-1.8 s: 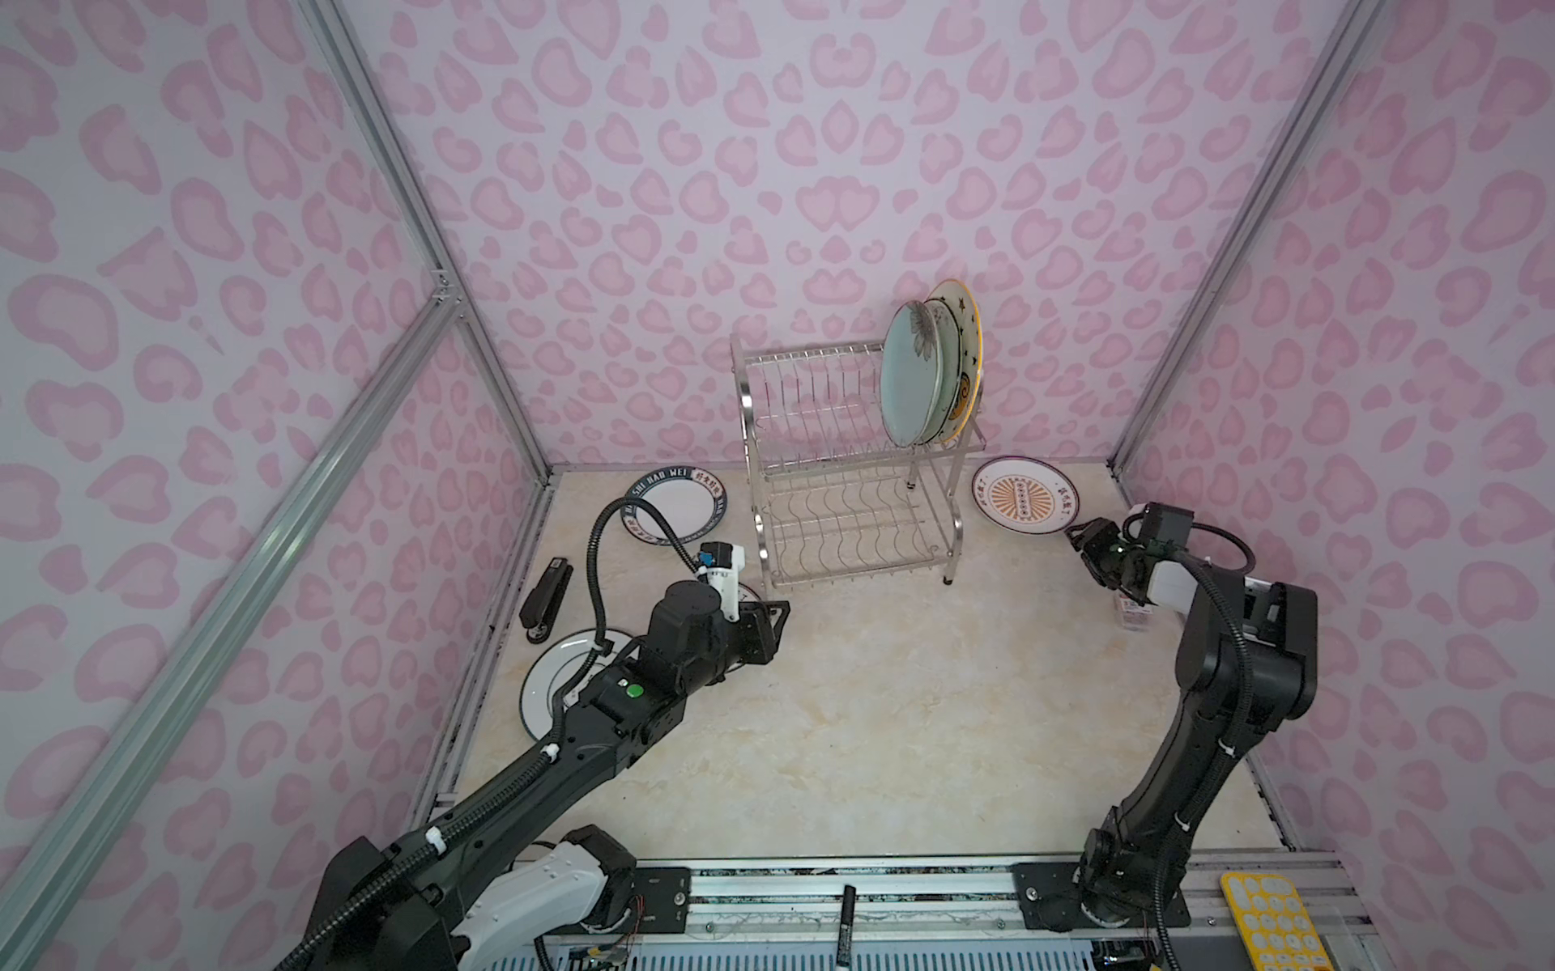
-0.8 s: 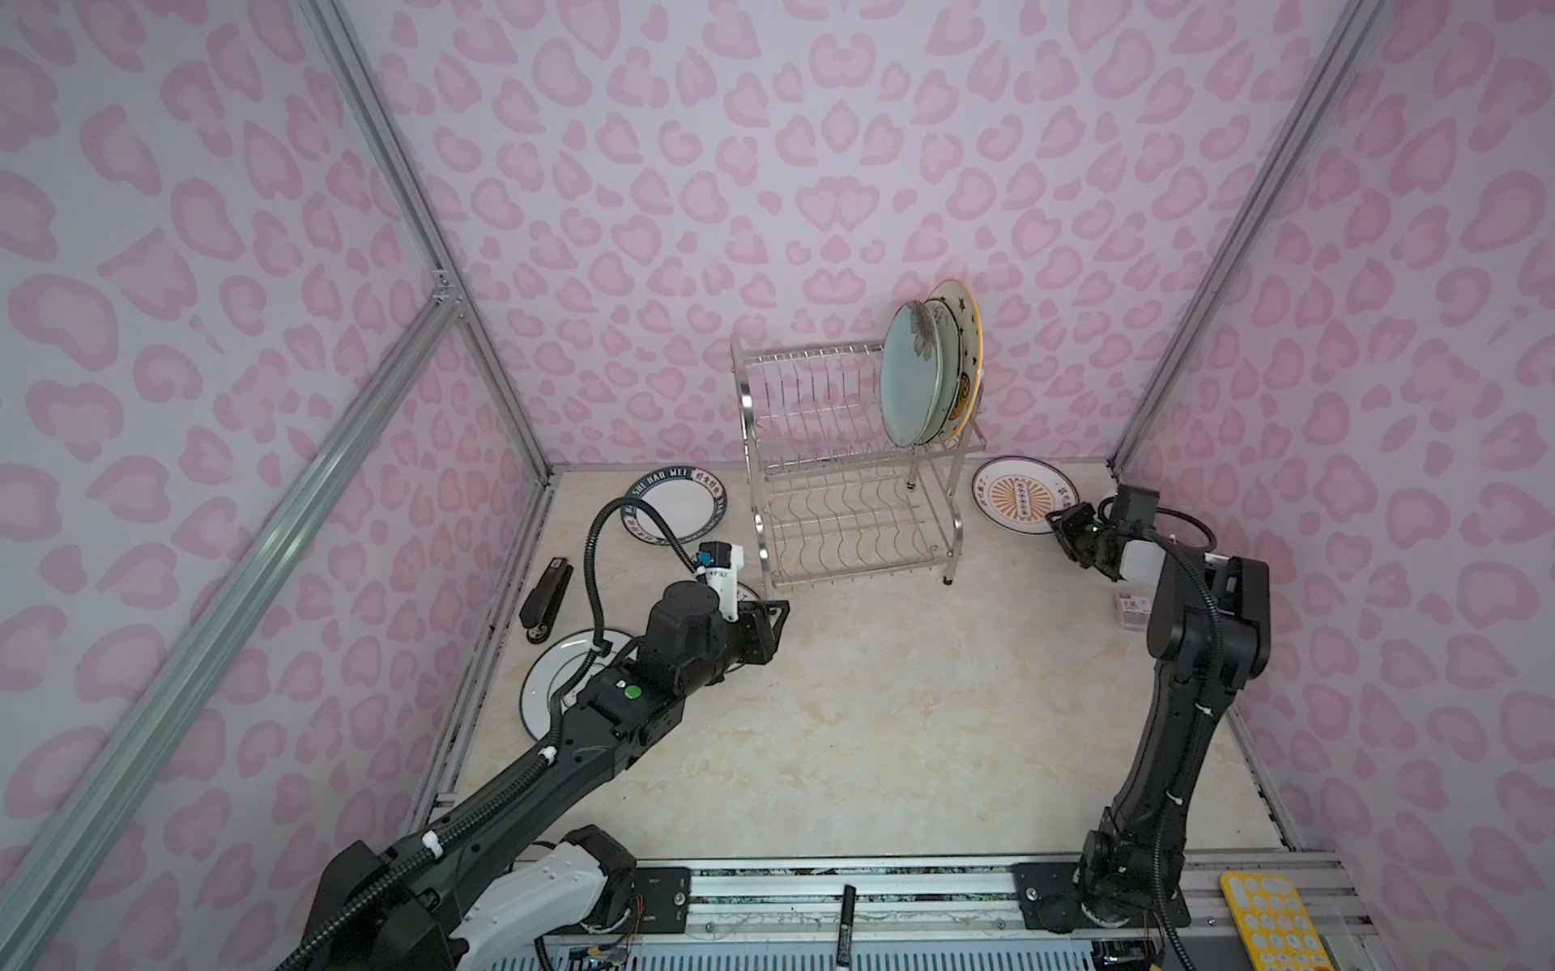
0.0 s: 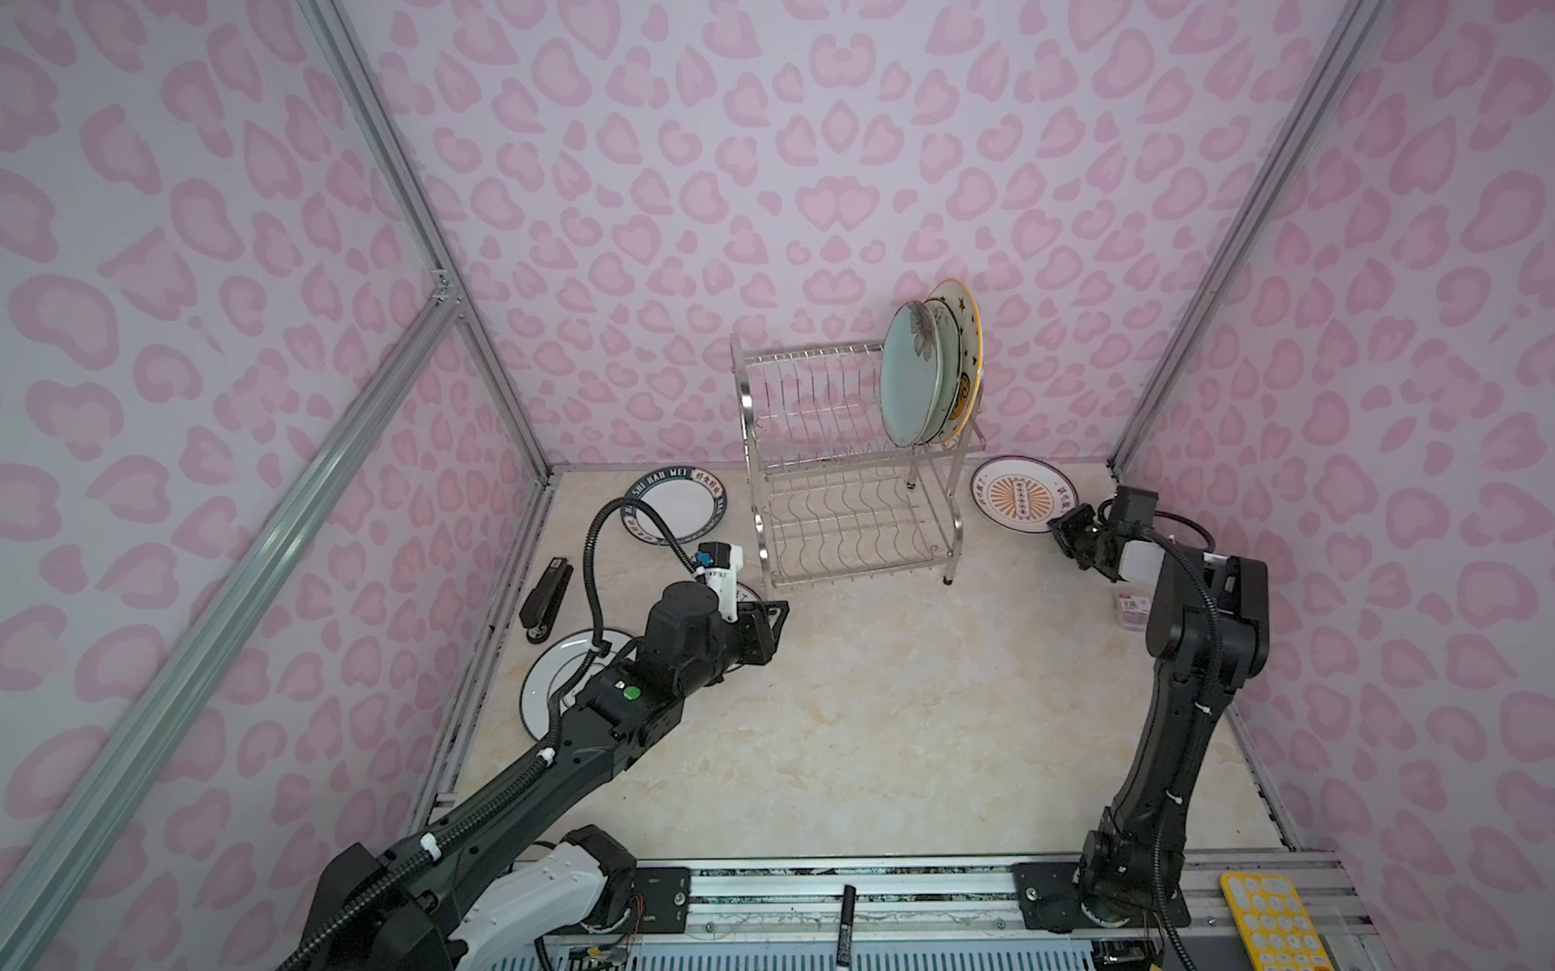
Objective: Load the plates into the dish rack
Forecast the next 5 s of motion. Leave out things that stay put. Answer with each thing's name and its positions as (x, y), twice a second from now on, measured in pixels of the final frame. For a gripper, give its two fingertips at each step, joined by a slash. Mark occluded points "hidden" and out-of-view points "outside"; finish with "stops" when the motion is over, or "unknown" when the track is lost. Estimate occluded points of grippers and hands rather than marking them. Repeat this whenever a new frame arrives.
white plate with orange sunburst: (1023, 493) (1019, 493) (1017, 491) (1030, 493) (1045, 495) (1059, 527) (1062, 536) (1028, 533) (968, 548) (912, 565) (879, 572)
robot's left gripper: (767, 606)/(787, 606) (766, 605)/(786, 605) (764, 609)/(785, 609) (767, 609)/(788, 609) (760, 604)/(782, 604) (759, 606)/(781, 605) (765, 600)/(785, 599) (774, 587)/(793, 585) (776, 587)/(796, 585) (790, 589)/(808, 588) (802, 588)/(820, 588)
robot's right gripper: (1050, 522)/(1053, 528) (1050, 523)/(1052, 526) (1055, 517)/(1055, 518) (1066, 510)/(1067, 511) (1089, 520)/(1089, 521) (1106, 553)/(1107, 554) (1114, 562)/(1114, 563) (1082, 555)/(1082, 556) (1021, 565)/(1022, 565) (965, 569)/(966, 570) (935, 570)/(935, 571)

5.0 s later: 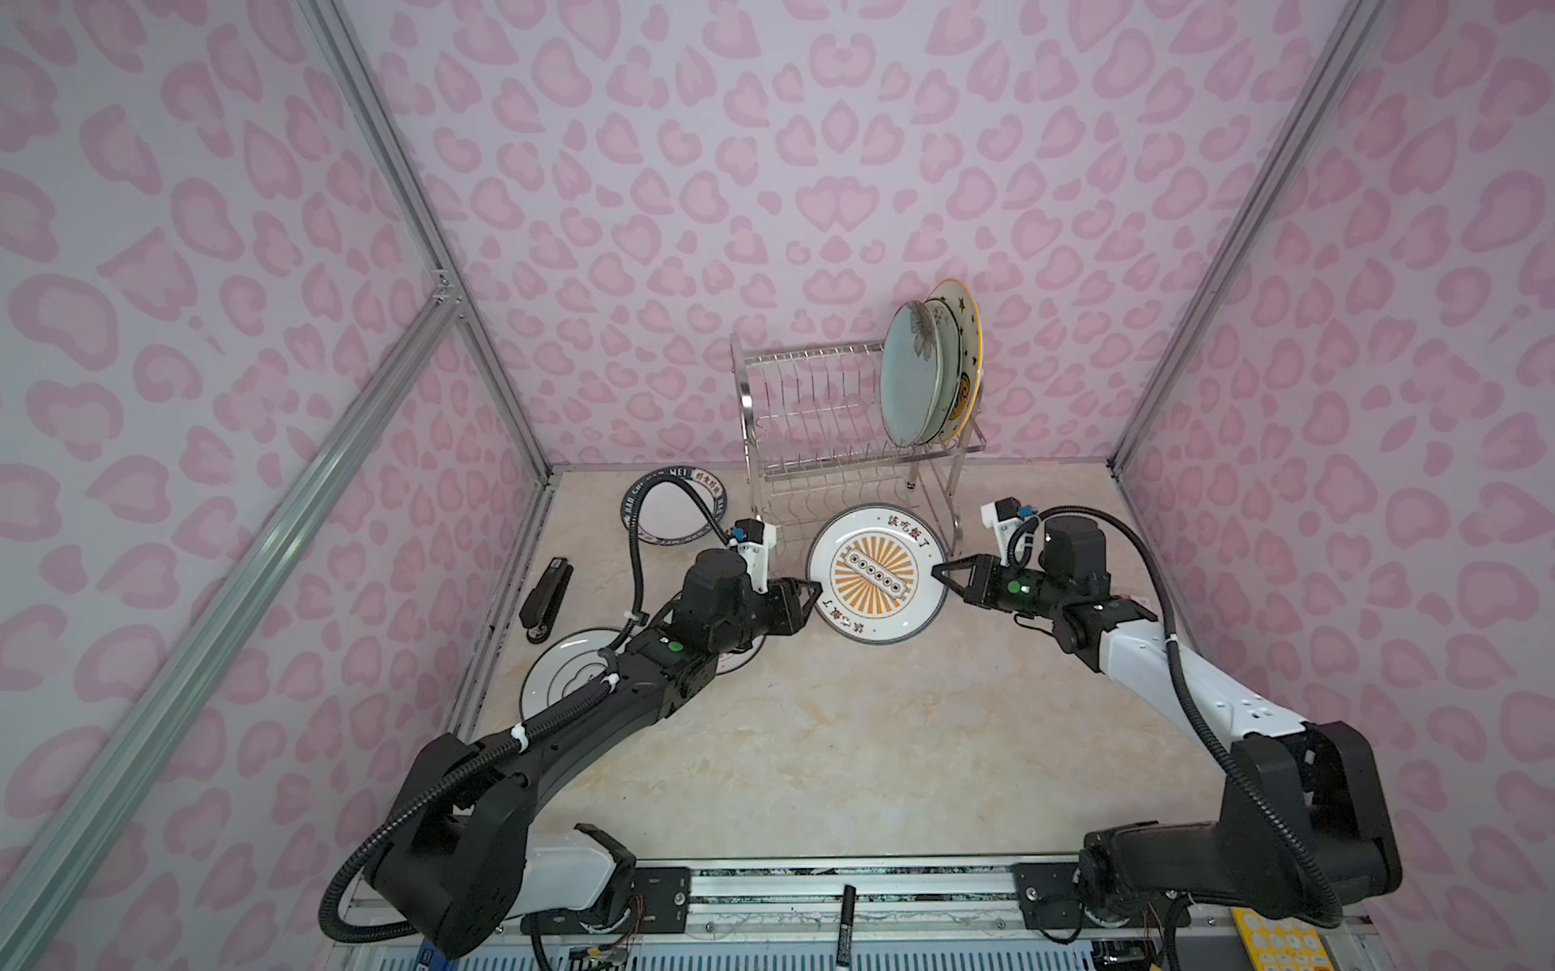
robot's right gripper: (933, 570)/(934, 571) (915, 570)/(916, 570) (909, 574)/(909, 575) (907, 575)/(907, 575) (902, 582)/(906, 584) (897, 585)/(903, 588) (885, 589)/(890, 592) (879, 589)/(882, 591) (880, 583)/(882, 585) (883, 579)/(884, 579) (893, 579)/(894, 579)

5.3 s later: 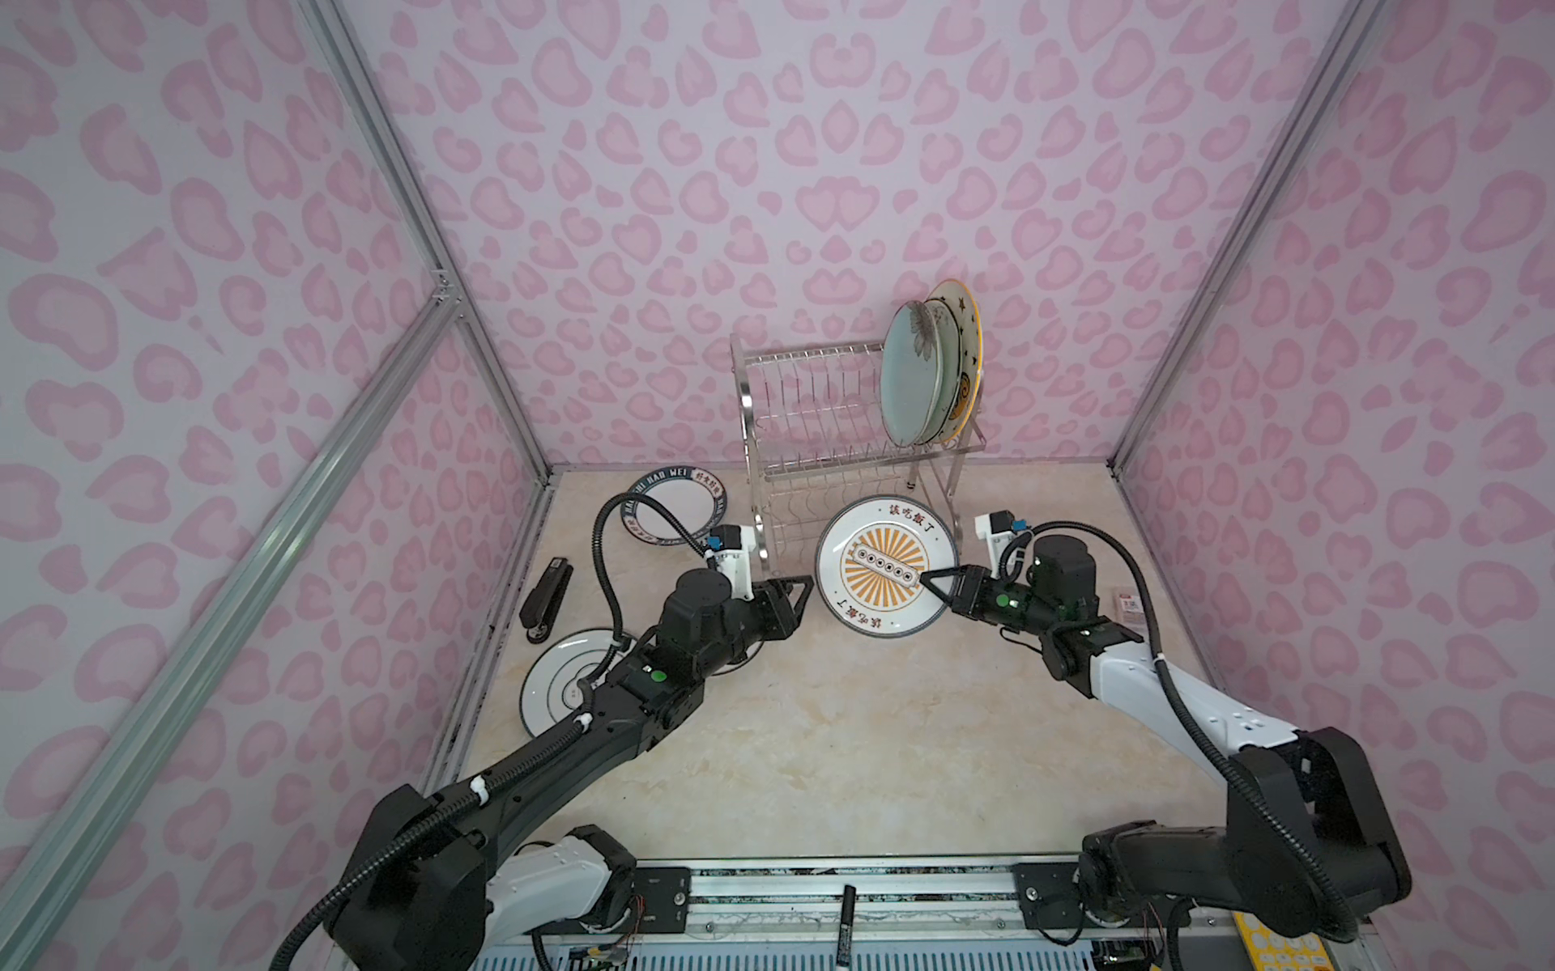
white plate with orange sunburst: (887, 566) (919, 570) (940, 560) (943, 526) (923, 462) (906, 381) (883, 332) (863, 327) (855, 335) (858, 352) (858, 364)
robot's left gripper: (793, 583)/(811, 580) (790, 582)/(809, 580) (795, 582)/(813, 580) (795, 581)/(813, 579) (788, 587)/(807, 586) (782, 589)/(800, 587) (776, 592)/(794, 590) (770, 597)/(788, 595) stops
robot's right gripper: (921, 577)/(922, 578) (961, 577)/(962, 578) (981, 570)/(982, 570) (994, 538)/(996, 537) (974, 476)/(976, 474) (959, 397)/(961, 395) (926, 354)/(930, 353) (897, 352)/(900, 351) (885, 357)/(888, 357) (882, 369)/(885, 368) (885, 375)/(888, 374)

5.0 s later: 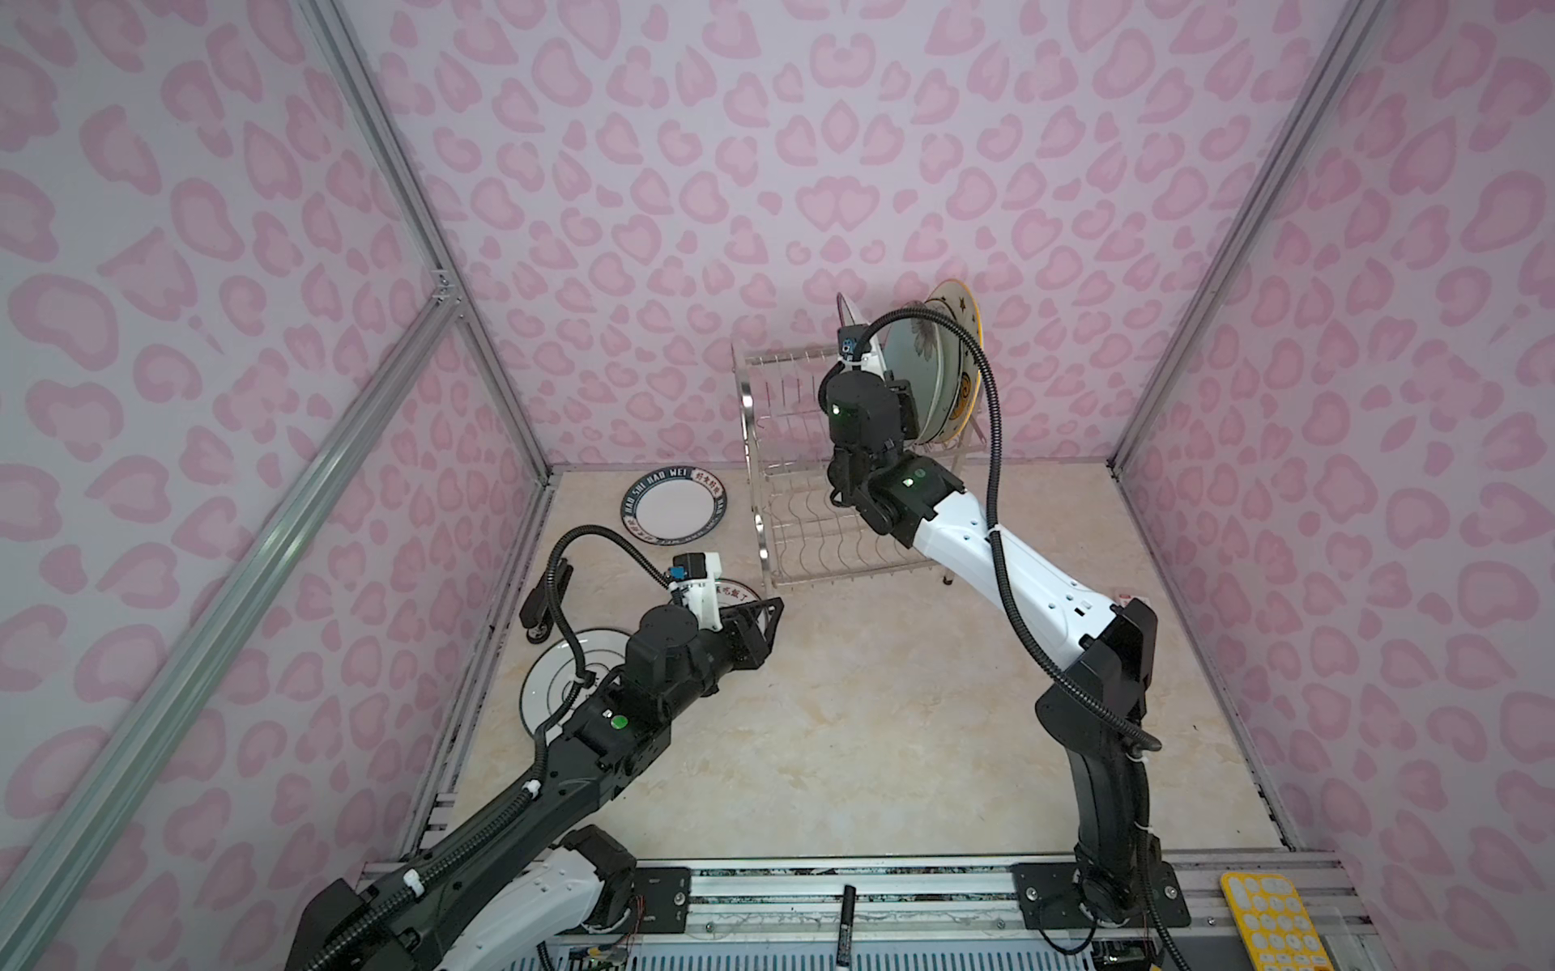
white plate with orange sunburst: (858, 364) (860, 367) (860, 359) (863, 354) (861, 368) (863, 372) (863, 376) (869, 375) (878, 374) (890, 374) (894, 374)
robot's right gripper: (885, 375)/(888, 374) (887, 376)/(890, 376) (887, 370)/(890, 370) (890, 366)/(893, 366) (889, 380)/(892, 379) (891, 383)/(896, 382) (881, 379)/(910, 377) (888, 373)/(920, 370) (897, 366)/(929, 364) (905, 359)/(944, 357) (976, 360)/(1024, 360)

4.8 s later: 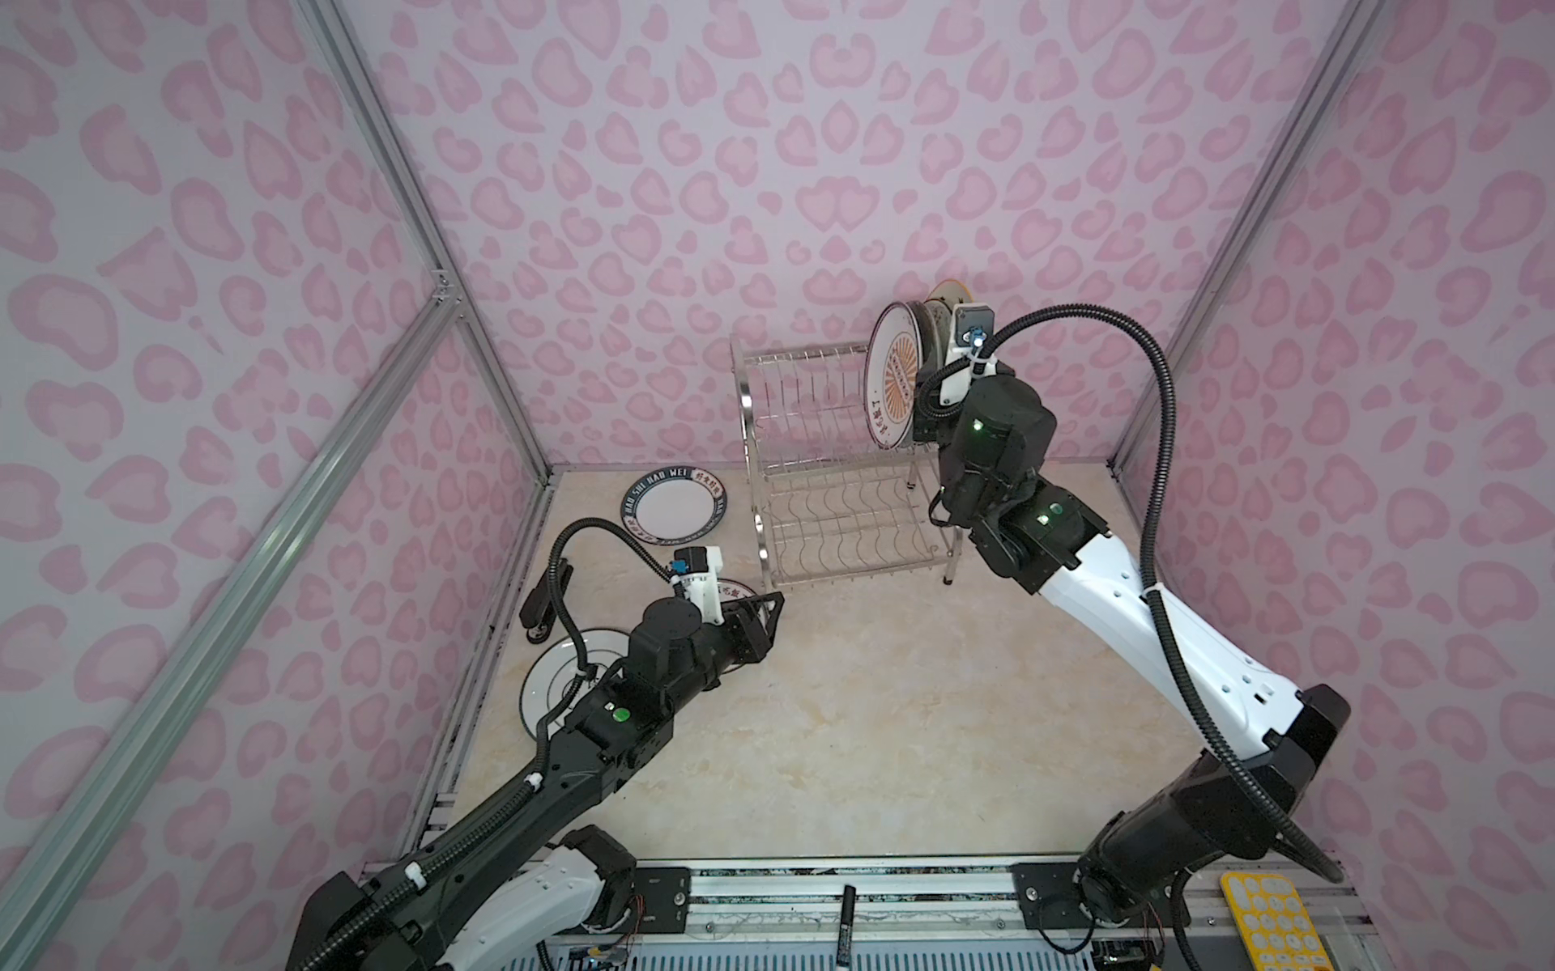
robot's left gripper: (761, 599)/(781, 597) (750, 597)/(772, 593) (721, 603)/(743, 595) (680, 640)/(701, 625) (673, 670)/(693, 653) (681, 683)/(699, 664) (686, 682)/(702, 664) (694, 676)/(707, 659) (701, 670)/(708, 659) stops
robot's right gripper: (935, 356)/(981, 354) (1040, 394)/(1085, 401) (1028, 467)/(1065, 474) (1000, 501)/(1032, 507) (995, 504)/(1027, 510) (996, 504)/(1028, 511) (1001, 507)/(1032, 514) (1010, 512)/(1042, 519) stops

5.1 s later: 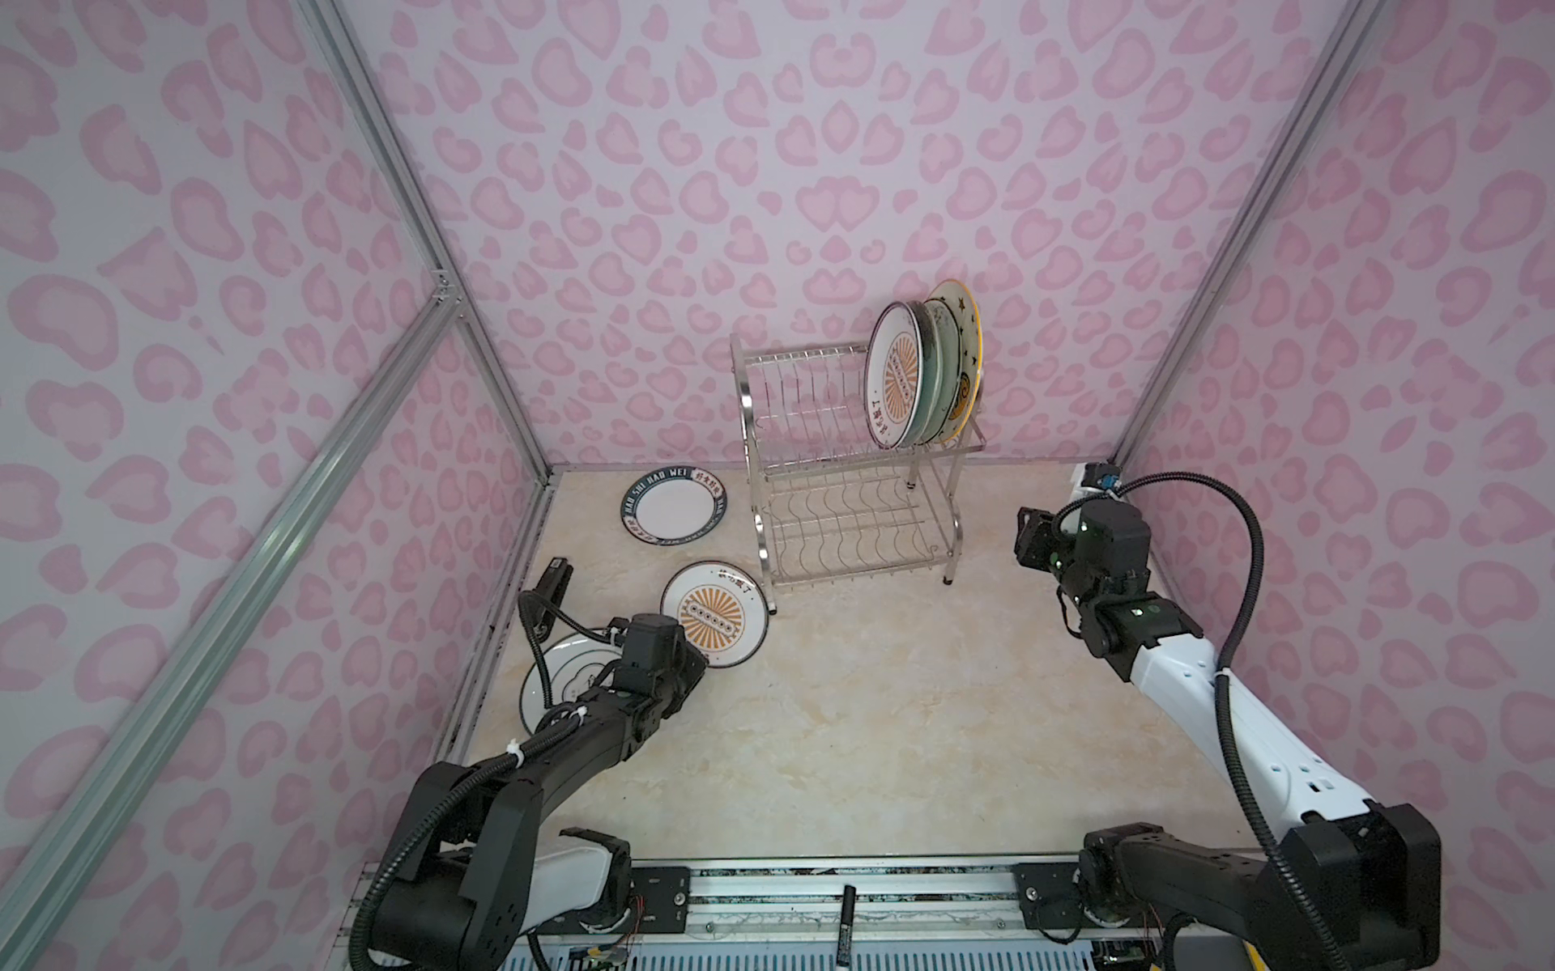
white plate with orange sunburst: (714, 614) (709, 621) (721, 635) (732, 649) (757, 659) (802, 663) (843, 672) (845, 672) (848, 670) stops
robot's left gripper: (694, 662)/(695, 660) (687, 666)/(688, 665) (683, 675)/(685, 674) (691, 695)/(692, 694) (718, 699)/(719, 698) (757, 693)/(759, 692) (790, 686)/(791, 685) (785, 687)/(795, 681) (793, 682)/(798, 679) (805, 667)/(806, 667) (803, 665)/(804, 665)
robot's right gripper: (1022, 511)/(1054, 519) (1023, 511)/(1054, 519) (1021, 511)/(1052, 519) (1020, 511)/(1052, 518) (1020, 512)/(1052, 520) (1016, 518)/(1048, 525) (997, 542)/(1026, 548) (972, 570)/(999, 575) (951, 631)/(974, 638) (933, 651)/(954, 659) (918, 655)/(938, 664)

